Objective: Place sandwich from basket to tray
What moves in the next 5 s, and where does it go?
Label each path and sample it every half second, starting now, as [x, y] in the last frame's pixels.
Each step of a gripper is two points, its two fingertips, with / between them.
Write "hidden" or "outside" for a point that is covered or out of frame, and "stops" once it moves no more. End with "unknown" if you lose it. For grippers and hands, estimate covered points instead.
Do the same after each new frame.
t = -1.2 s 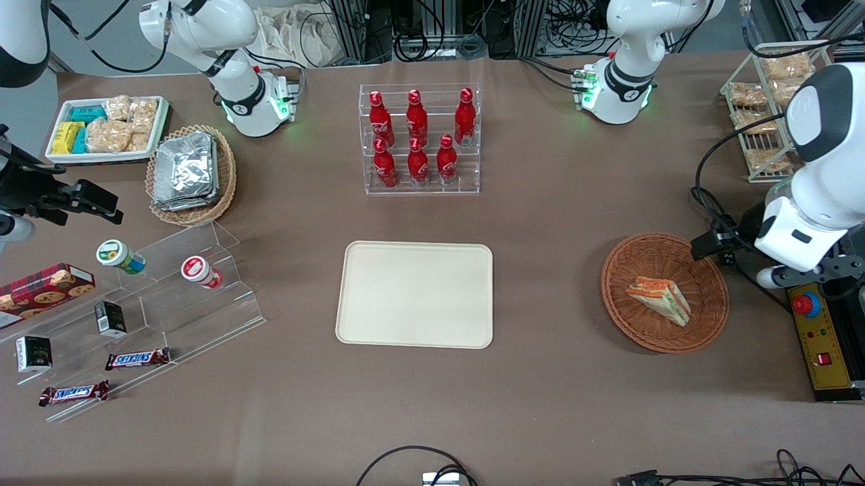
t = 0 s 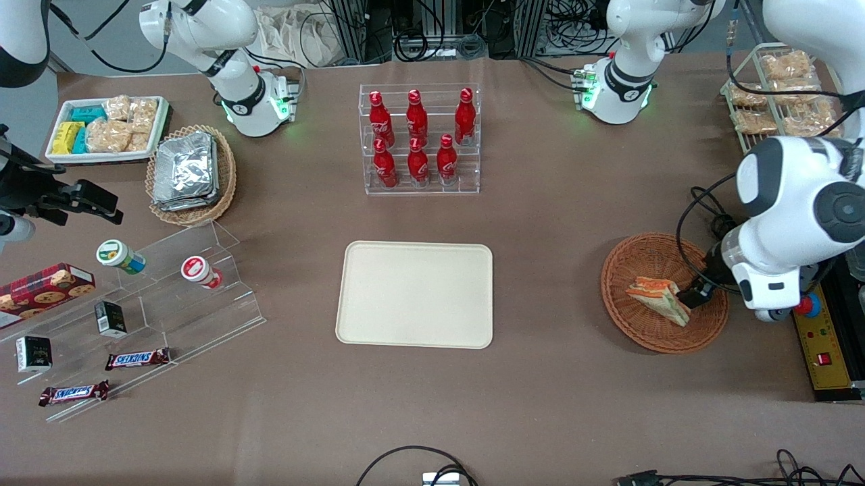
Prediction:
wrapped triangular sandwich: [660, 298] [660, 298] [660, 298] [660, 298] [660, 298] [665, 294] [658, 286] [641, 282] hidden hidden [461, 296]
gripper: [682, 296]/[705, 263] [664, 302]/[679, 266] [660, 303]/[674, 268] [663, 309]/[674, 274] [658, 307]/[667, 276] [671, 297]/[676, 285] [670, 283]/[676, 277] [589, 264]/[598, 261] [471, 251]/[479, 251] [461, 262]/[468, 262] [465, 282]/[472, 282]

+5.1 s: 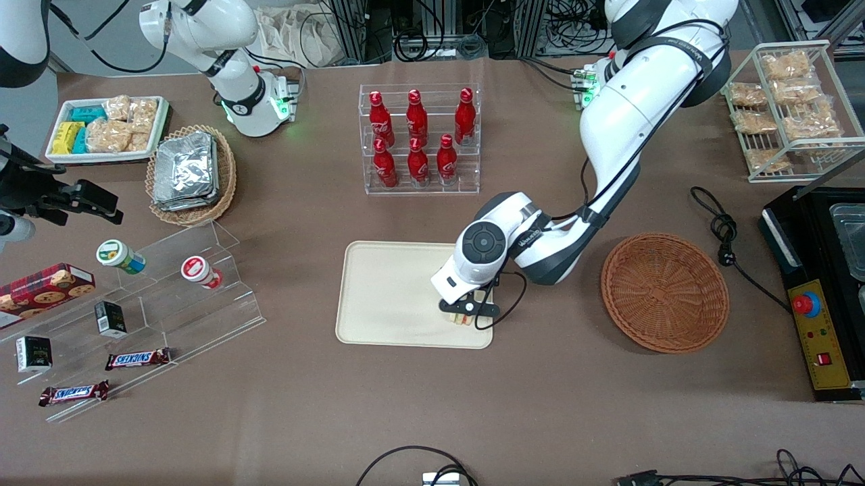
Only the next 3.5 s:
gripper: [463, 285]/[470, 285] [460, 286]/[470, 286] [453, 282]/[488, 280] [483, 259]/[522, 254] [541, 249]/[583, 240] [598, 250]/[645, 239] [601, 239]/[648, 231] [691, 237]/[741, 236]

